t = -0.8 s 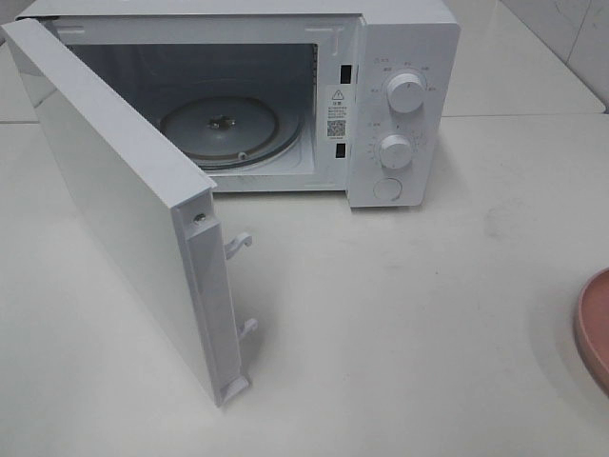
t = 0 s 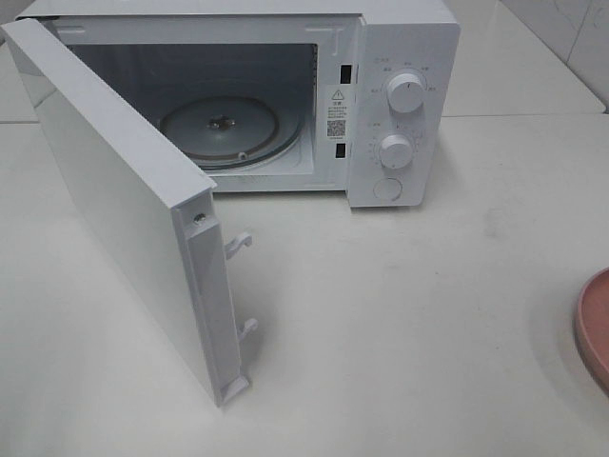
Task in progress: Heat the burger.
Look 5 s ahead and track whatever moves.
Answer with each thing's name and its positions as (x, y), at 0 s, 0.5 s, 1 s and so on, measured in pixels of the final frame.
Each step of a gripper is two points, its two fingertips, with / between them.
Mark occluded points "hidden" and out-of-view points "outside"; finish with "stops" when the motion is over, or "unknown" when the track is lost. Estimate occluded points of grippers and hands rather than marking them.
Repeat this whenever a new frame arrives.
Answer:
white microwave door: (129, 198) (129, 198) (129, 198) (129, 198) (129, 198) (129, 198) (160, 164) (190, 130) (198, 118) stops
black gripper: outside outside outside outside outside (91, 204)/(67, 154) (162, 168)/(125, 128) (232, 133)/(183, 101) (291, 124)/(242, 96) (310, 124)/(263, 97) (287, 162)/(250, 130)

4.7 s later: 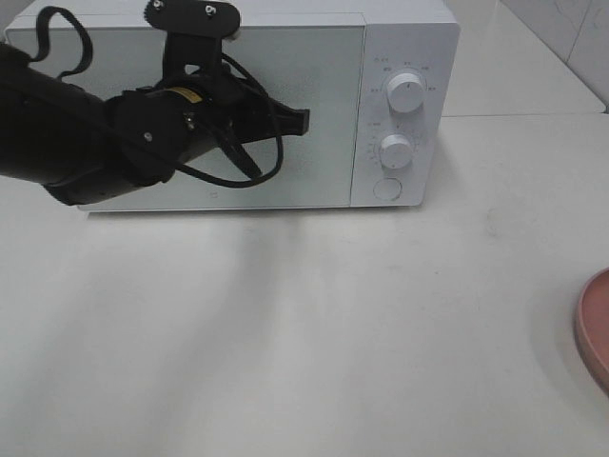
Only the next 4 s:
black gripper: (307, 122)/(261, 95) (274, 188)/(242, 154) (241, 254)/(224, 212) outside outside outside outside outside outside

